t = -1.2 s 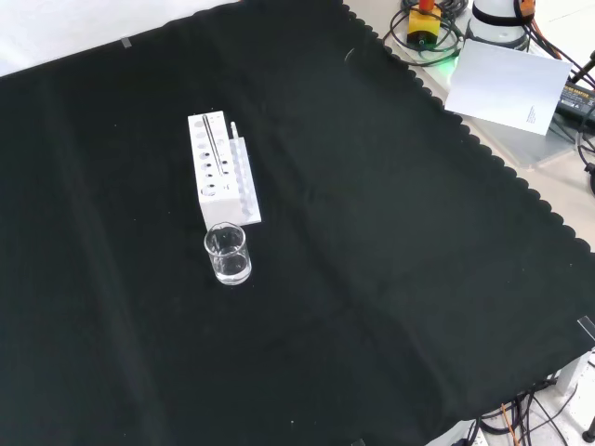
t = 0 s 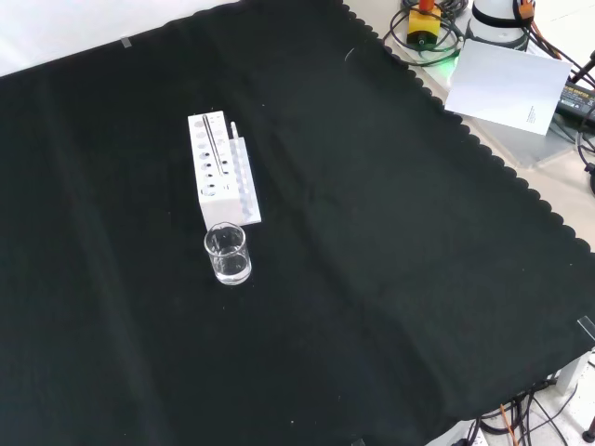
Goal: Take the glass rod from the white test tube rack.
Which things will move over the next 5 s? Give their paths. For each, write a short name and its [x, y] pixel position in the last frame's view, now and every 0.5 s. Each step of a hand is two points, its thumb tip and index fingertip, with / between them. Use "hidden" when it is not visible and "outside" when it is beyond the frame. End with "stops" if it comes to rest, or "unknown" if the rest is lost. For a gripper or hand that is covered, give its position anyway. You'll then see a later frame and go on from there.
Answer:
white five-fingered robot hand: outside outside outside outside [241, 20]/[165, 6] [240, 36]/[168, 25] [240, 50]/[170, 43] [239, 64]/[172, 59] [239, 82]/[175, 81] [238, 101]/[180, 104] [237, 112]/[181, 117]

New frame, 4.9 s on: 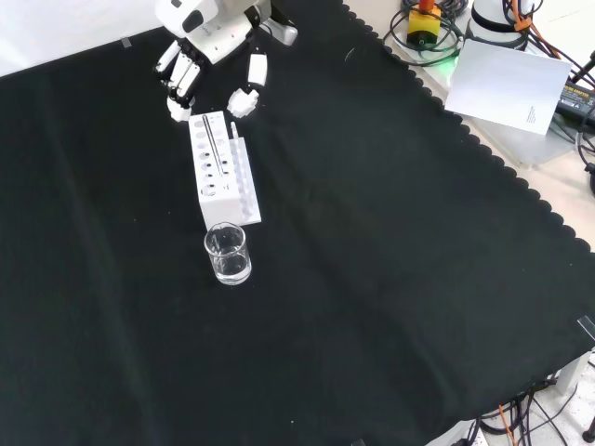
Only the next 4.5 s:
glass rod: [213, 145] [213, 145] [213, 145] [213, 145] [213, 145] [213, 145] [211, 146] [212, 141] [221, 129] [230, 121]
white five-fingered robot hand: [237, 111]/[180, 115] [234, 118]/[180, 125] [227, 124]/[176, 130] [221, 126]/[179, 131] [219, 128]/[192, 132] [217, 131]/[199, 133] [213, 131]/[200, 133] [216, 118]/[202, 122] [228, 89]/[213, 93] [239, 69]/[224, 72]

